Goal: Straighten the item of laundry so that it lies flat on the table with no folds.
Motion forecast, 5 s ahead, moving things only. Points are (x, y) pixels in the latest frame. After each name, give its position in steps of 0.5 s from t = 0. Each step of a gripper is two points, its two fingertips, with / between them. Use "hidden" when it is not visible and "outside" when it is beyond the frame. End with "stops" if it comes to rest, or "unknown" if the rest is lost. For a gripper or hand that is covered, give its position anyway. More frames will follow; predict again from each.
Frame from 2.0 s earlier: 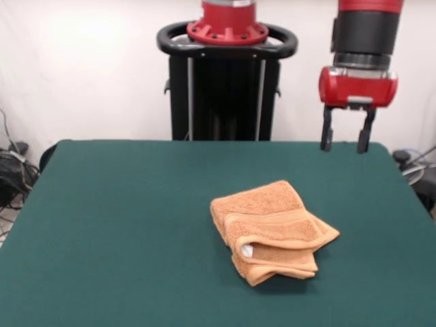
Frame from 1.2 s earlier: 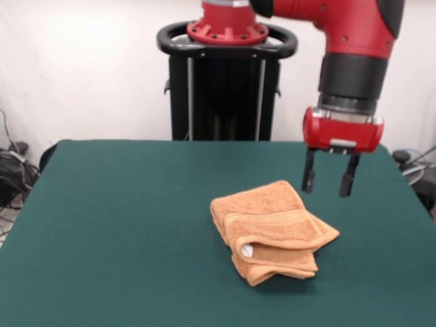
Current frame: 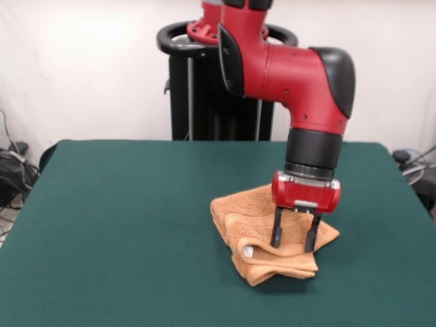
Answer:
gripper: (306, 248)/(283, 245) (309, 244)/(286, 241) (317, 221)/(294, 218) (335, 230)/(312, 229) (344, 235)/(322, 234) (355, 231)/(334, 228) (340, 232)/(318, 228) (335, 228)/(311, 223) (324, 232)/(301, 228) (316, 237)/(295, 233) (312, 238)/(295, 234)

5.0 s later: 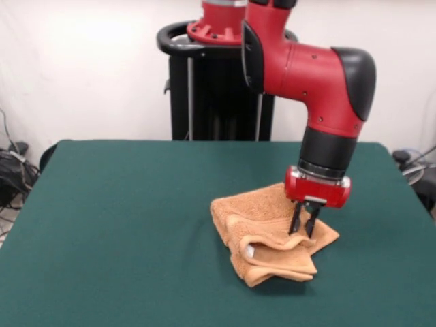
orange towel: (270, 232) (273, 232) (269, 225) (257, 209) (253, 195) (251, 185) (251, 182) stops
gripper: (310, 237)/(295, 234) (307, 228)/(307, 228) (290, 193)/(290, 193) (248, 157)/(248, 157) (240, 141)/(240, 141) (250, 141)/(245, 142) (262, 129)/(244, 130) (265, 108)/(247, 108) (283, 114)/(264, 113) (296, 137)/(277, 137) (302, 159)/(283, 159)

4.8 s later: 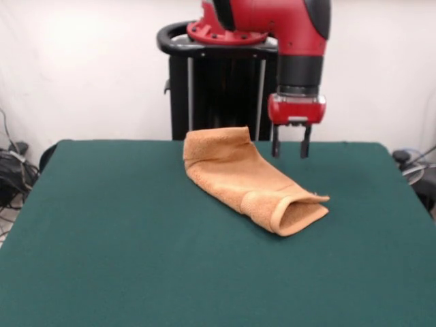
orange towel: (249, 181) (249, 181) (249, 181) (248, 180) (246, 178) (246, 181) (247, 180) (245, 184) (244, 189) (239, 193) (230, 194)
gripper: (302, 153)/(283, 153) (301, 159)/(282, 159) (293, 158)/(274, 157) (283, 168)/(263, 167) (271, 182)/(253, 181) (264, 179)/(264, 179) (265, 160)/(265, 160) (249, 160)/(249, 160) (229, 178)/(229, 178) (203, 185)/(203, 185) (180, 193)/(180, 193)

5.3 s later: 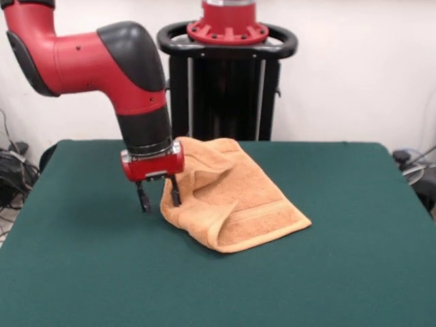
orange towel: (224, 196) (224, 196) (224, 196) (224, 196) (224, 196) (222, 195) (218, 194) (209, 198) (196, 206) stops
gripper: (176, 205)/(165, 207) (199, 188)/(177, 193) (243, 175)/(221, 181) (265, 189)/(246, 195) (242, 185)/(224, 189) (225, 165)/(207, 168) (201, 153)/(183, 155) (202, 163)/(186, 165) (200, 162)/(183, 163) (198, 163)/(181, 165) (197, 166)/(178, 168)

